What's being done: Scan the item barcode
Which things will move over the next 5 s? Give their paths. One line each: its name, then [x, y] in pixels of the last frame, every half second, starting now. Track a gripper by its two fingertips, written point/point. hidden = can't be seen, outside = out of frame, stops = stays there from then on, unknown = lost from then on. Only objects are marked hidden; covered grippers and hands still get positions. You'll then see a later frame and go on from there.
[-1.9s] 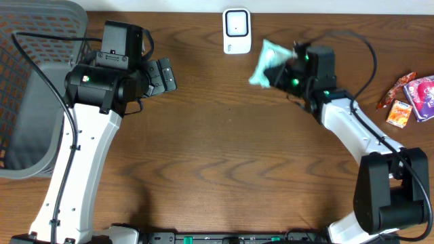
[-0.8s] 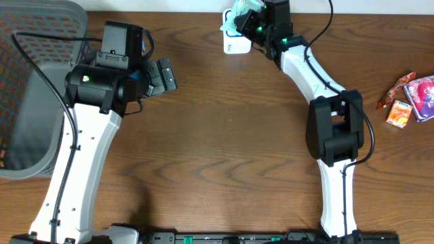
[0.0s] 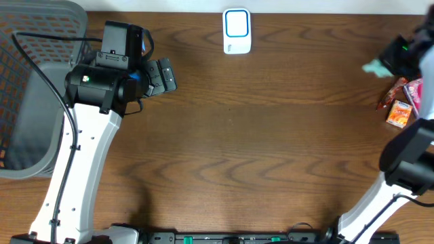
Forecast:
teal packet: [381, 67] [399, 95] [397, 102] [389, 102] stops
red snack bar: [395, 90] [393, 90] [390, 88] [387, 86] stops
right gripper: [381, 61]/[385, 58] [406, 82]/[411, 83] [402, 87]/[412, 92] [391, 87]/[405, 98] [340, 147]/[360, 140] [328, 167]/[350, 155] [317, 142]/[355, 141] [309, 138]/[349, 135] [310, 139]/[349, 135] [317, 137]/[357, 136] [316, 138]/[356, 137]

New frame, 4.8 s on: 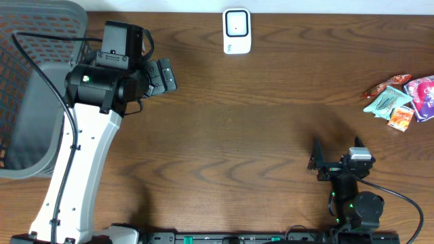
left gripper: [122, 65]/[168, 66] [122, 65]/[168, 66] [122, 65]/[168, 67] [122, 66]/[168, 68] [123, 79]/[168, 82] [125, 114]/[170, 120] [122, 137]/[164, 139] [120, 135]/[158, 135] [116, 137]/[154, 136] stops

